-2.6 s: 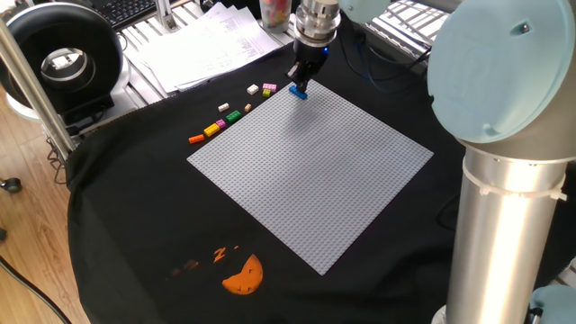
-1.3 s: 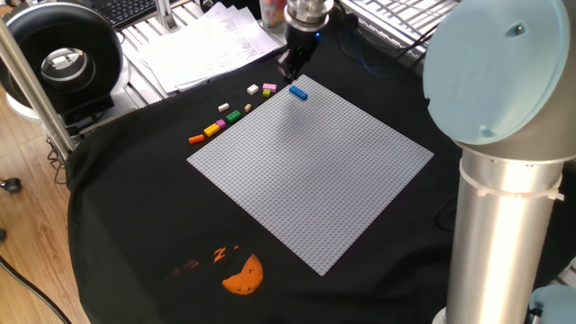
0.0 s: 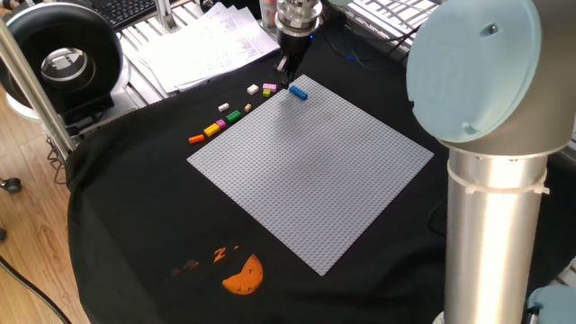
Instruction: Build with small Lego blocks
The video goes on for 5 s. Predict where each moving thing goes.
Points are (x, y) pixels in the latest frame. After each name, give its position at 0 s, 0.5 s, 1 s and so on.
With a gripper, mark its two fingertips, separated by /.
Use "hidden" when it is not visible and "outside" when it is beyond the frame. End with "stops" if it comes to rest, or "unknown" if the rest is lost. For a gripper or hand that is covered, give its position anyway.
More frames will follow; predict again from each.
gripper: (283, 88)/(289, 80) (278, 89)/(285, 79) (277, 91)/(284, 80) (275, 90)/(281, 80) (267, 90)/(273, 81) (265, 90)/(271, 82) (273, 90)/(279, 80) (275, 93)/(281, 82) (272, 92)/(277, 83) (267, 91)/(271, 84) (266, 90)/(269, 86)

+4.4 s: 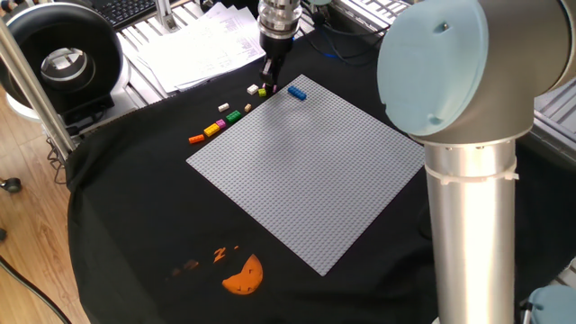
pink long Lego brick: (269, 87) (269, 87) (272, 88) (276, 90) (281, 92) (285, 94) stops
gripper: (268, 91)/(271, 84) (266, 90)/(269, 86) (268, 88)/(270, 85) (273, 92)/(275, 89) (280, 94)/(282, 92) (282, 97)/(284, 95) (285, 99)/(287, 98) (286, 98)/(287, 97) (285, 99)/(286, 98) (282, 98)/(283, 97) (283, 93)/(284, 92)

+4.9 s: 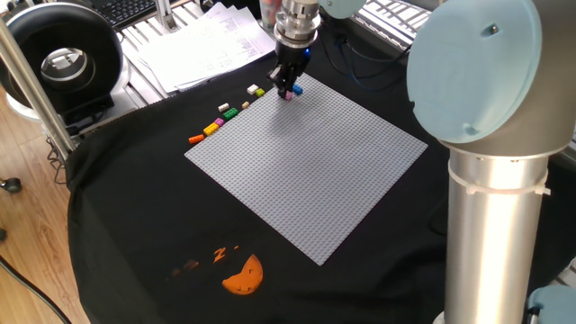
gripper: (283, 94)/(285, 93) (282, 91)/(283, 90) (282, 92)/(283, 91) (281, 94)/(282, 93) (281, 94)/(283, 93) (278, 97)/(286, 91) (276, 94)/(289, 85) (276, 89)/(279, 87) (269, 91)/(274, 88) (265, 91)/(271, 87) (259, 91)/(268, 85)

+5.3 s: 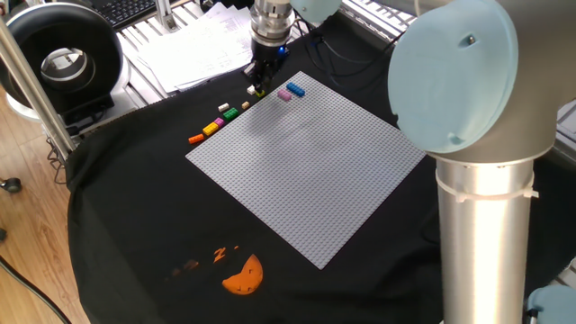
lime green Lego brick: (260, 93) (260, 93) (260, 93) (260, 93) (260, 93) (264, 94) (271, 95) (276, 96) stops
gripper: (257, 91)/(266, 86) (256, 95)/(265, 90) (256, 97)/(264, 92) (256, 96)/(263, 92) (257, 95)/(262, 92) (260, 94)/(263, 92) (268, 97)/(273, 94) (273, 100)/(278, 97) stops

